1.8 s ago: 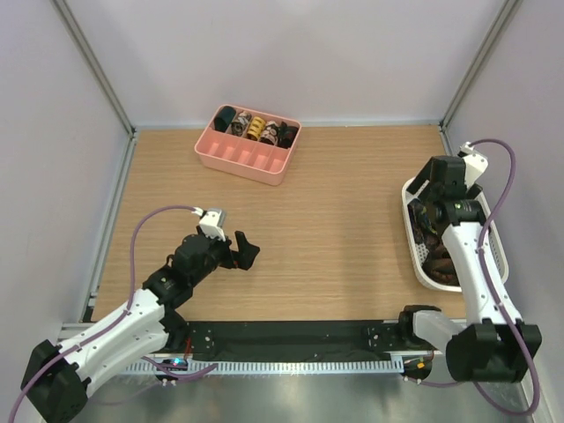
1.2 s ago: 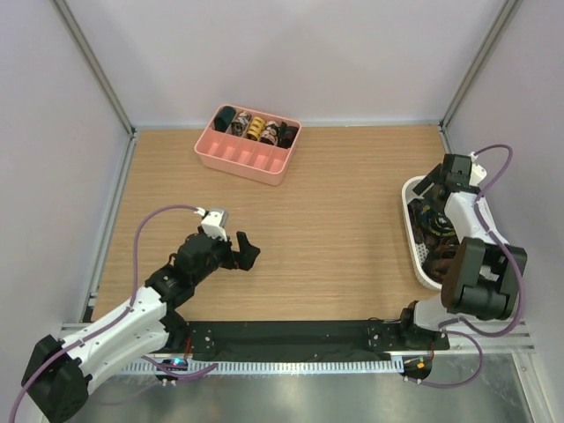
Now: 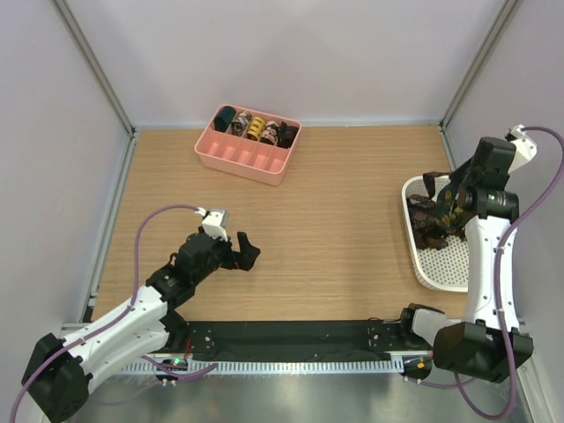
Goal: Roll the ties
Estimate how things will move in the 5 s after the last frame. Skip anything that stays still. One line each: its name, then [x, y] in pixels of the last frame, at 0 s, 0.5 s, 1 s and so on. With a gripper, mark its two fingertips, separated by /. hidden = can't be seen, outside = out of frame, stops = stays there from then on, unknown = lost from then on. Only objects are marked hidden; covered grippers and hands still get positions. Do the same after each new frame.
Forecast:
blue and yellow floral tie: [451, 208] [444, 203] [425, 185] [354, 189] [329, 197] [320, 193] [313, 188] [306, 183] [305, 179] [317, 185] [331, 227]
robot's left gripper: [232, 243]/[258, 248] [232, 243]/[258, 248] [232, 243]/[258, 248] [232, 241]/[258, 247] [234, 238]/[259, 245] [259, 225]/[276, 241] [286, 229]/[295, 257] [301, 221]/[311, 253] [304, 227]/[316, 251] [297, 265]/[305, 280] [279, 282]/[287, 289]
robot's right gripper: [463, 174]/[464, 175] [454, 196]/[454, 196] [422, 148]/[422, 148] [353, 142]/[353, 142] [316, 172]/[316, 172] [304, 162]/[304, 162] [301, 145]/[301, 145] [295, 143]/[295, 143] [296, 140]/[296, 140] [316, 131]/[316, 131] [347, 166]/[348, 166]

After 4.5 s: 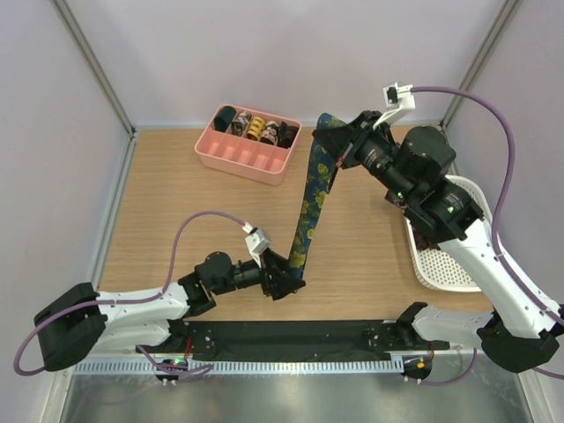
blue and yellow floral tie: [317, 185] [331, 228] [355, 236] [352, 235] [349, 222] [349, 215] [346, 214] [340, 213] [328, 210] [315, 204] [306, 196]
robot's left gripper: [297, 265]/[305, 280] [279, 282]/[287, 289] [265, 290]/[282, 297] [276, 271]/[297, 288] [308, 281]/[327, 309] [339, 283]/[364, 309] [326, 283]/[350, 305] [316, 300]/[317, 300] [289, 277]/[289, 278] [269, 257]/[270, 257] [246, 242]/[247, 242]
robot's right gripper: [316, 131]/[316, 131] [348, 166]/[348, 166] [362, 173]/[362, 173] [341, 182]/[341, 182] [324, 185]/[343, 180] [367, 166]/[390, 170] [374, 173]/[398, 177] [369, 181]/[391, 184] [346, 204]/[359, 204] [348, 211]/[358, 211] [358, 184]/[367, 184]

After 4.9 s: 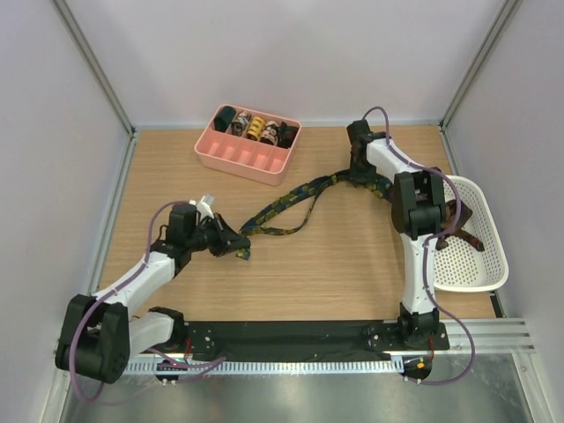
robot's left gripper: [249, 243]/[249, 242] [242, 240]/[243, 240] [238, 247]/[241, 244] [231, 251]/[238, 244] [224, 253]/[235, 244] [216, 250]/[229, 241] [216, 251]/[228, 242] [215, 252]/[228, 243] [215, 250]/[228, 241] [218, 250]/[233, 243] [209, 241]/[226, 232]
robot's right gripper: [356, 186]/[365, 187] [354, 166]/[364, 168] [350, 161]/[363, 165] [363, 154]/[369, 157] [364, 149]/[375, 153] [366, 152]/[378, 156] [372, 153]/[372, 153] [374, 150]/[374, 150] [378, 140]/[379, 140] [373, 143]/[388, 148] [350, 148]/[366, 150]

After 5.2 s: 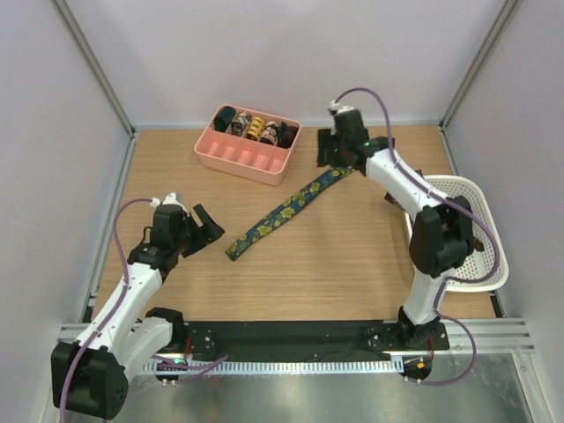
blue and yellow floral tie: [310, 191] [310, 191] [310, 191] [310, 191] [313, 190] [324, 188] [331, 186] stops
robot's left gripper: [202, 241]/[222, 229] [181, 234]/[200, 217] [154, 239]/[174, 217] [151, 240]/[172, 219] [158, 240]/[181, 221] [198, 241]/[220, 227] [244, 246]/[269, 252] [255, 243]/[275, 257] [267, 248]/[278, 259] [267, 252]/[277, 261] [268, 253]/[277, 261]
robot's right gripper: [319, 161]/[337, 160] [246, 241]/[263, 229] [222, 261]/[236, 247] [223, 258]/[236, 244] [230, 253]/[231, 252] [251, 249]/[251, 249] [259, 250]/[260, 250] [262, 253]/[263, 253] [264, 254]/[264, 254] [266, 255]/[267, 255] [272, 256]/[274, 256]

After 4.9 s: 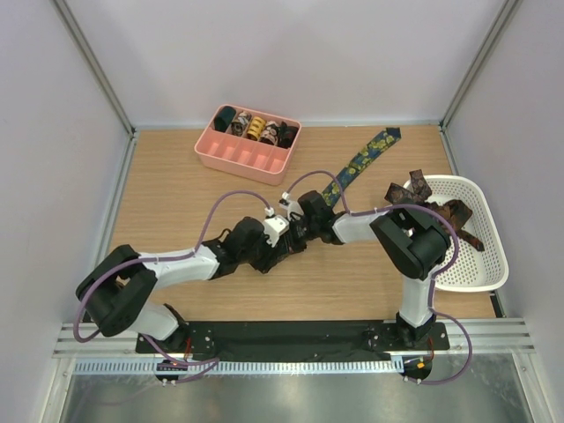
robot's left gripper: [268, 253]/[277, 261] [268, 252]/[278, 261] [266, 239]/[284, 255] [268, 243]/[283, 258] [273, 246]/[280, 253] [273, 252]/[280, 259] [273, 250]/[282, 259] [261, 242]/[275, 252] [226, 236]/[252, 241] [245, 227]/[266, 230] [277, 220]/[289, 221]
robot's right gripper: [271, 256]/[273, 256] [274, 255]/[275, 255] [273, 254]/[274, 254] [271, 248]/[272, 248] [273, 247]/[274, 247] [277, 250]/[277, 250] [281, 250]/[281, 250] [280, 251]/[280, 251] [258, 265]/[272, 257] [298, 228]/[309, 227] [314, 238]/[319, 237]

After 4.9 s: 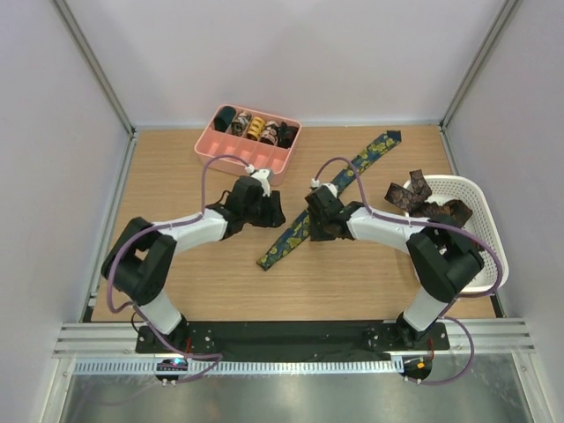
robot's left gripper: [271, 218]/[285, 219] [286, 219]/[296, 220] [291, 220]/[299, 221] [290, 220]/[299, 221] [268, 207]/[282, 208] [227, 225]/[245, 225] [217, 234]/[235, 233] [216, 234]/[234, 233] [216, 235]/[235, 234] [211, 233]/[230, 232] [192, 234]/[214, 230]
robot's right gripper: [313, 236]/[318, 236] [308, 231]/[312, 231] [302, 224]/[306, 224] [301, 223]/[304, 223] [302, 221]/[307, 221] [267, 241]/[271, 239] [261, 256]/[264, 253] [256, 253]/[260, 250] [253, 263]/[258, 259] [250, 271]/[261, 259] [254, 268]/[258, 263]

